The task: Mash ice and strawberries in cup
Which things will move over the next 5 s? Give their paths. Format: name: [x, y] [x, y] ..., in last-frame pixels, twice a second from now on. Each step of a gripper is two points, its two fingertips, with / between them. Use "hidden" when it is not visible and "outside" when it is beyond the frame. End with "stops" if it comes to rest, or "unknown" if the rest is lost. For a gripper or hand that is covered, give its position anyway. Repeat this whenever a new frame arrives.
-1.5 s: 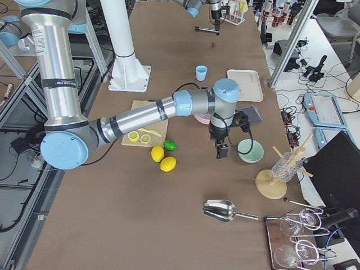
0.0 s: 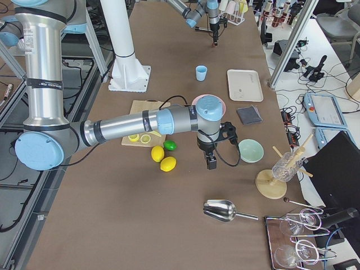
small red strawberry: [214, 44] [214, 44] [214, 44] [212, 47] [210, 49] [208, 51] hidden hidden hidden hidden hidden
robot's left gripper: [216, 40]/[215, 46] [214, 42]/[213, 47] [214, 45]/[213, 47] [215, 43]/[215, 45] [214, 44]/[213, 46] [206, 55]/[205, 57] [203, 65]/[202, 67] [204, 66]/[204, 68] [203, 66]/[202, 69] [206, 59]/[205, 64] [219, 38]/[220, 43]

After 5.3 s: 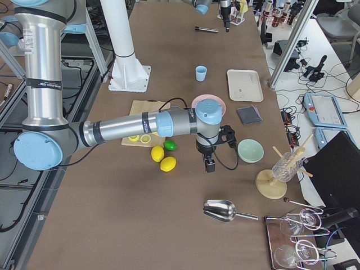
steel muddler with black tip: [206, 30] [206, 30] [206, 30] [206, 30] [206, 30] [207, 30] [207, 30] [212, 27] [212, 33] [212, 40] [212, 45]
robot's left gripper: [224, 27]/[226, 32] [223, 20]/[224, 26] [219, 21]/[219, 27] [214, 25]/[214, 31] [212, 29]/[211, 34] [211, 31]/[211, 33] [212, 31]/[211, 33] [217, 28]/[217, 29] [226, 25]/[226, 26] [223, 34]/[223, 35] [218, 39]/[218, 40]
robot's right gripper: [202, 152]/[208, 170] [204, 152]/[210, 169] [202, 152]/[208, 170] [203, 152]/[209, 170] [201, 155]/[207, 173] [201, 157]/[206, 175] [200, 157]/[206, 175] [201, 156]/[207, 174] [201, 156]/[207, 174] [196, 159]/[201, 178] [193, 161]/[198, 180]

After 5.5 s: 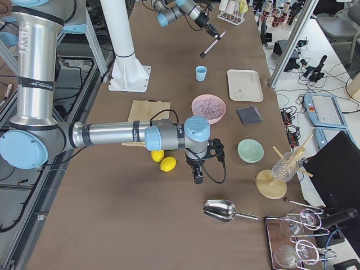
steel muddler with black tip: [213, 44] [212, 50] [211, 56] [211, 58] [211, 58] [211, 59] [210, 61] [216, 53] [223, 45] [222, 34] [221, 23]
robot's left gripper: [220, 39]/[220, 40] [223, 46]/[223, 48] [221, 51]/[220, 52] [217, 54]/[217, 56] [221, 48]/[220, 50] [221, 49]/[221, 51] [218, 55]/[217, 57] [220, 53]/[219, 55] [230, 40]/[230, 41] [235, 28]/[235, 29] [230, 20]/[230, 21]

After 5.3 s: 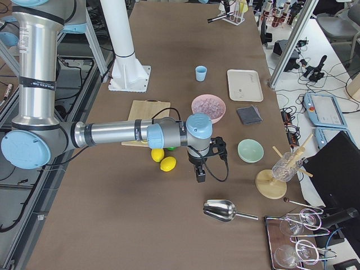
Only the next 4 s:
steel muddler with black tip: [220, 17] [213, 18] [209, 22] [205, 26] [202, 28] stops
robot's left gripper: [226, 16]/[227, 18] [218, 18]/[218, 19] [211, 22]/[211, 23] [209, 25]/[208, 27] [210, 25]/[209, 29] [220, 11]/[221, 15] outside outside outside
robot's right gripper: [195, 160]/[199, 179] [198, 160]/[203, 178] [200, 160]/[205, 178] [200, 159]/[205, 178] [200, 159]/[205, 178] [198, 160]/[203, 179] [194, 164]/[197, 183] [189, 168]/[192, 187] [191, 165]/[194, 184]

